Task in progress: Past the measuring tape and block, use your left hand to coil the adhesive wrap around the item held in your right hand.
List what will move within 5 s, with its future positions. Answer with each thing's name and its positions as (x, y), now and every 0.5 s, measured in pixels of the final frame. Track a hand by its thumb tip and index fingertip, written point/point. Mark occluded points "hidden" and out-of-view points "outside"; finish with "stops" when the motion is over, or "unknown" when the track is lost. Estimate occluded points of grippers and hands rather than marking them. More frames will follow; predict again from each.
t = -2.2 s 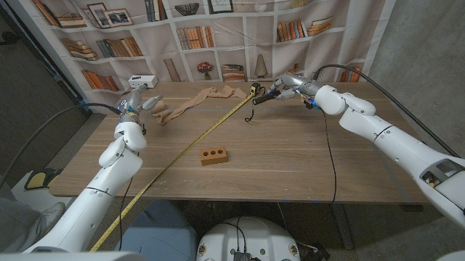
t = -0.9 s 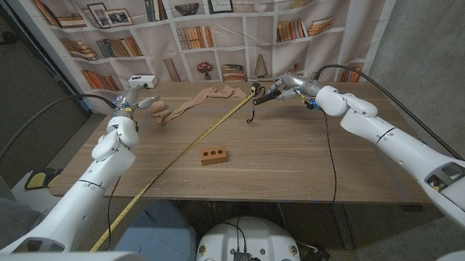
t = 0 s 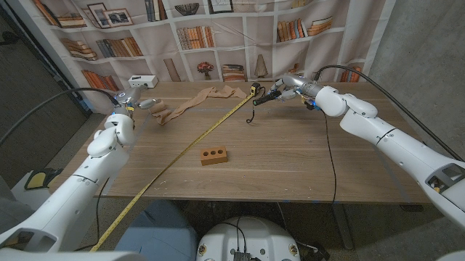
left hand: (159, 100)/(146, 86) (158, 101)/(146, 85) (156, 101)/(146, 85) (157, 100)/(147, 84) (157, 100)/(148, 84) (158, 99)/(149, 83) (159, 101)/(150, 85) (158, 103)/(149, 89) (157, 105)/(149, 92) stops

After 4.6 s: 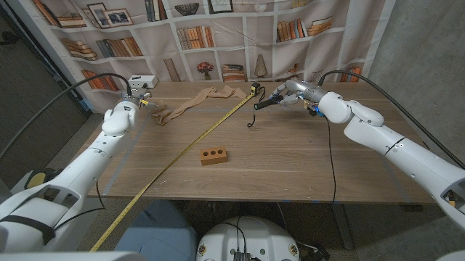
left hand: (158, 106)/(150, 94) (159, 107)/(151, 94) (159, 107)/(152, 94) (160, 107)/(153, 94) (160, 107)/(154, 94) (160, 107)/(155, 95) (160, 108)/(155, 95) (159, 109)/(155, 96) (158, 110)/(155, 98) (158, 110)/(157, 98) (159, 109)/(159, 96)

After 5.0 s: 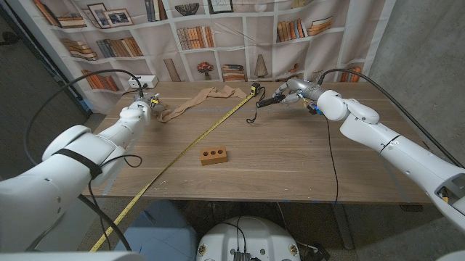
tan adhesive wrap: (193, 102) (193, 102) (193, 102) (193, 102) (193, 102) (192, 102) (192, 101) (192, 101) (192, 99) (194, 96) (198, 92)
black flashlight with strap: (271, 101) (271, 100) (271, 98) (271, 96) (271, 95) (272, 93) (272, 91) (272, 93) (272, 94) (271, 92) (269, 91)
left hand: (159, 109)/(159, 96) (160, 110)/(160, 97) (162, 110)/(160, 98) (166, 110)/(162, 99) (164, 108)/(161, 96) (162, 103)/(159, 92) (163, 98)/(159, 85) (165, 94)/(161, 81) (168, 89)/(164, 76) (173, 82)/(168, 70) (182, 75)/(178, 61)
right hand: (281, 101)/(273, 96) (281, 100)/(273, 95) (281, 98)/(273, 93) (281, 97)/(273, 91) (281, 95)/(273, 90) (281, 94)/(274, 88) (282, 92)/(273, 86) (283, 93)/(274, 87) (283, 95)/(274, 88) (282, 93)/(273, 87) (279, 92)/(270, 86)

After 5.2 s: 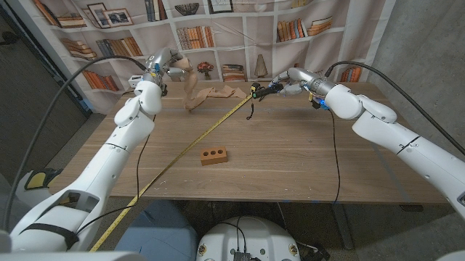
tan adhesive wrap: (201, 90) (206, 83) (213, 79) (218, 77) (224, 75) (231, 75) (238, 75) (246, 74) (253, 73) (257, 73) (261, 72)
black flashlight with strap: (268, 91) (266, 92) (264, 93) (262, 93) (260, 93) (258, 93) (256, 94) stops
left hand: (186, 72)/(182, 58) (199, 64)/(195, 49) (208, 58)/(203, 42) (217, 54)/(211, 36) (224, 50)/(219, 32) (235, 47)/(230, 28) (246, 44)/(241, 24) (256, 42)/(252, 21) (267, 41)/(263, 20) (276, 43)/(273, 21) (283, 46)/(279, 24)
right hand: (278, 92)/(270, 86) (277, 93)/(268, 87) (276, 94)/(265, 88) (274, 94)/(263, 88) (272, 94)/(262, 88) (270, 94)/(260, 87) (268, 94)/(258, 87) stops

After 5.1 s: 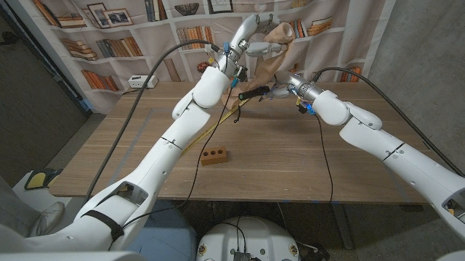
tan adhesive wrap: (262, 72) (264, 70) (266, 69) (271, 63) (272, 61) (272, 63) (274, 69) (272, 75) (268, 81) (262, 85) (256, 88)
black flashlight with strap: (254, 93) (253, 88) (254, 82) (257, 73) (258, 67) (260, 63) (262, 59) (265, 57) (269, 56) (272, 58) (273, 62)
left hand: (284, 47)/(280, 25) (287, 52)/(283, 29) (287, 56)/(282, 33) (287, 60)/(281, 38) (282, 64)/(277, 42) (280, 69)/(275, 48) (281, 78)/(275, 57) (280, 87)/(271, 66) (274, 95)/(263, 77) (260, 102)/(248, 87) (248, 108)/(235, 94)
right hand: (266, 94)/(256, 87) (265, 90)/(256, 83) (266, 85)/(258, 76) (269, 77)/(261, 68) (271, 72)/(263, 62) (273, 69)/(265, 59) (275, 66)/(268, 56) (277, 65)/(272, 55) (280, 66)/(277, 54) (282, 68)/(279, 56) (282, 72)/(280, 59)

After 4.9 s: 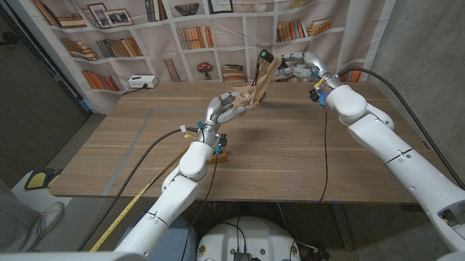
tan adhesive wrap: (256, 88) (255, 89) (253, 91) (251, 92) (249, 92) (247, 91) (245, 91) (242, 90) (239, 89) stops
black flashlight with strap: (273, 61) (273, 65) (273, 69) (273, 73) (273, 76) (273, 78) (271, 81) (269, 86) (265, 91) (258, 98) (251, 105)
left hand: (249, 108)/(235, 94) (244, 106)/(231, 93) (239, 104)/(227, 91) (234, 102)/(222, 89) (228, 99)/(219, 85) (223, 95)/(216, 82) (221, 92)/(214, 78) (220, 85)/(213, 71) (222, 80)/(215, 66) (224, 77)/(218, 62) (227, 76)/(221, 61)
right hand: (282, 71)/(280, 59) (283, 74)/(280, 62) (283, 78)/(281, 65) (284, 81)/(281, 69) (285, 84)/(281, 72) (285, 87)/(280, 74) (282, 90)/(278, 78) (280, 94)/(275, 81) (276, 98)/(271, 85) (271, 105)/(265, 91) (264, 110)/(257, 97)

